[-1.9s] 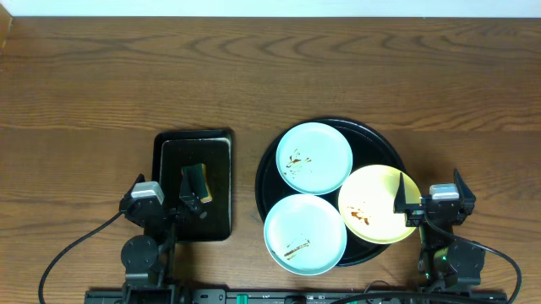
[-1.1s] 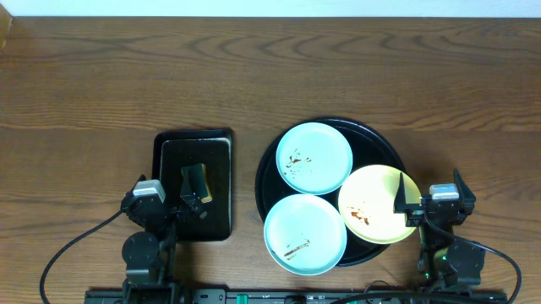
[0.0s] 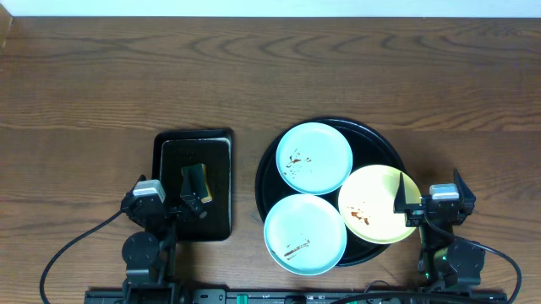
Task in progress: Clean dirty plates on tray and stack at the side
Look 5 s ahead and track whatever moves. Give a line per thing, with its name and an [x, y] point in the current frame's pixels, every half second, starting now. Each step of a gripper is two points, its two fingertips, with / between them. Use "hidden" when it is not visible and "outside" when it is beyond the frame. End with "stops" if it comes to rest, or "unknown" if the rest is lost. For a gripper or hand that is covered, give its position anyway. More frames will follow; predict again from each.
robot's left gripper: [146, 179]/[186, 172] [146, 179]/[186, 172] [152, 182]/[191, 175] [164, 178]/[202, 169] [171, 195]/[209, 183] [174, 197]/[211, 182] [176, 196]/[208, 184] [180, 206]/[209, 196] [194, 199]/[198, 198] [179, 203]/[212, 192] [179, 184]/[210, 176]

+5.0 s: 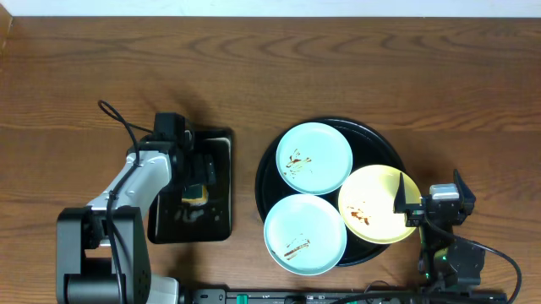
yellow and green sponge: [195, 185] [195, 184] [195, 184] [195, 184] [195, 183] [194, 183] [194, 183] [192, 183] [186, 169] stops
robot's left gripper: [179, 184]/[210, 176] [190, 178]/[198, 176] [182, 189]/[207, 181] [187, 187]/[200, 183] [193, 185]/[194, 184] [193, 185]/[194, 184] [193, 185]/[194, 184] [190, 186]/[192, 185] [182, 168]/[183, 167] stops
robot's right gripper: [402, 174]/[452, 171] [402, 174]/[452, 171] [402, 174]/[452, 171] [402, 174]/[452, 171] [402, 174]/[452, 171] [402, 174]/[452, 171] [402, 174]/[452, 171] [388, 177]/[435, 168] [372, 186]/[409, 184] [373, 198]/[409, 214] [384, 197]/[422, 216]

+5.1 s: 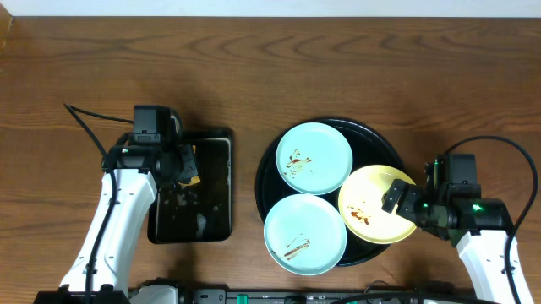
yellow and green sponge: [186, 166] [186, 168] [187, 169] [187, 170] [189, 171] [207, 171] [255, 171] [303, 172] [340, 176] [361, 184] [367, 190]
yellow plate: [380, 204] [380, 204] [380, 204] [378, 201] [371, 189] [373, 191] [377, 189] [381, 188] [384, 188] [383, 190] [377, 191]
robot's left gripper: [183, 169]/[184, 168] [183, 172]/[185, 172] [183, 172]/[185, 172] [183, 173]/[185, 173] [183, 174]/[185, 174] [197, 173]/[199, 173] [233, 166]/[234, 166] [288, 162]/[289, 162] [349, 182]/[350, 183] [370, 185]/[371, 185] [369, 193]/[370, 193]
robot's right gripper: [385, 197]/[422, 217] [390, 200]/[427, 222] [396, 193]/[430, 220] [394, 201]/[418, 224] [403, 207]/[403, 207] [405, 214]/[405, 214] [414, 211]/[414, 211] [415, 210]/[415, 210] [414, 210]/[414, 210] [414, 213]/[414, 213] [410, 212]/[410, 212]

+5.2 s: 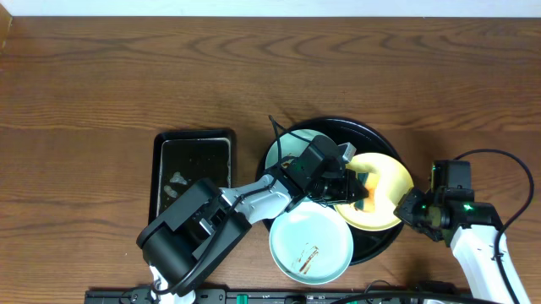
yellow and green sponge: [366, 192] [363, 194] [352, 205] [349, 205] [340, 193] [335, 185] [338, 184] [342, 186] [329, 184] [297, 176] [265, 168]
yellow plate: [373, 192] [366, 193] [365, 194] [363, 195] [361, 193] stops
light blue plate: [303, 164] [303, 163] [302, 161] [300, 156] [295, 153] [290, 151] stops
light blue plate: [311, 242] [304, 243] stops
robot's left gripper: [366, 194]/[367, 193] [364, 196]/[366, 196] [347, 209]/[348, 208] [345, 208]/[346, 208] [332, 195]/[335, 194] [324, 187]/[339, 184] [331, 186]/[333, 186] [351, 190]/[353, 190] [316, 178]/[318, 178] [255, 164]/[257, 164] [252, 162]/[254, 162]
robot's right gripper: [404, 212]/[404, 212] [398, 212]/[398, 212] [399, 211]/[399, 211] [400, 212]/[400, 212] [400, 212]/[400, 212] [400, 212]/[400, 212] [400, 211]/[400, 211] [400, 210]/[400, 210] [400, 210]/[400, 210] [388, 205]/[404, 217] [388, 198]/[396, 206]

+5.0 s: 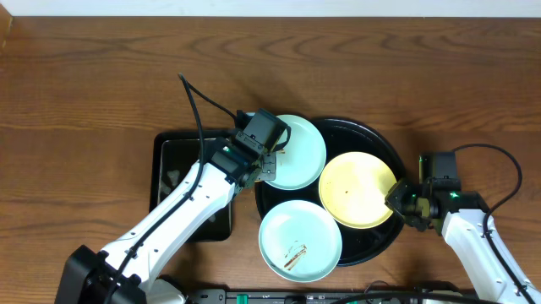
yellow and green sponge: [265, 168] [265, 168] [264, 168] [263, 169] [263, 169] [263, 168] [267, 166] [291, 160] [343, 152] [371, 162] [373, 165]
yellow plate: [358, 190] [358, 190] [356, 184] [358, 170] [365, 169] [384, 158] [390, 148] [385, 142] [377, 145] [374, 146] [372, 147]
light blue plate: [288, 152] [288, 152] [285, 154] [281, 164] stops
light blue plate: [300, 241] [300, 241] [303, 241] [313, 241] stops
robot's left gripper: [252, 162]/[254, 162] [251, 164]/[253, 164] [250, 166]/[251, 166] [251, 167]/[252, 167] [251, 167]/[253, 167] [251, 167]/[253, 167] [252, 166]/[254, 166] [286, 161]/[288, 161] [341, 150]/[342, 150] [380, 166]/[381, 166] [374, 164]/[375, 164]
robot's right gripper: [388, 198]/[396, 206] [386, 193]/[397, 205] [385, 192]/[391, 198] [385, 193]/[385, 193] [396, 195]/[396, 195] [422, 166]/[422, 166] [429, 155]/[429, 155] [423, 144]/[423, 144] [415, 144]/[415, 144] [412, 145]/[412, 145] [406, 146]/[406, 146]

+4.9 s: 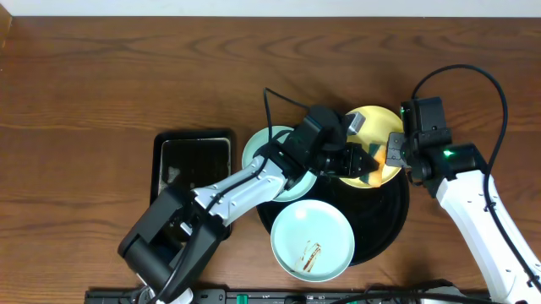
yellow and green sponge: [374, 165] [365, 163] [355, 164] [344, 160] [332, 157] hidden hidden hidden hidden hidden hidden
yellow plate: [372, 147] [371, 150] [370, 151] [370, 153] [371, 160] [372, 163] [372, 163] [371, 162] [364, 159] [361, 157] [358, 156]
robot's left gripper: [376, 165]/[377, 165] [364, 163]/[366, 163] [351, 165]/[353, 165] [339, 163]/[340, 163] [339, 152]/[341, 152] [266, 160]/[268, 160] [259, 160]/[261, 160] stops
robot's right gripper: [407, 146]/[407, 146] [405, 148]/[405, 148] [405, 148]/[405, 148] [403, 149]/[403, 149] [403, 148]/[403, 148] [390, 161]/[430, 176] [387, 166]/[421, 186] [382, 173]/[403, 189] [383, 172]/[399, 185] [383, 172]/[398, 186] [387, 180]/[387, 180]

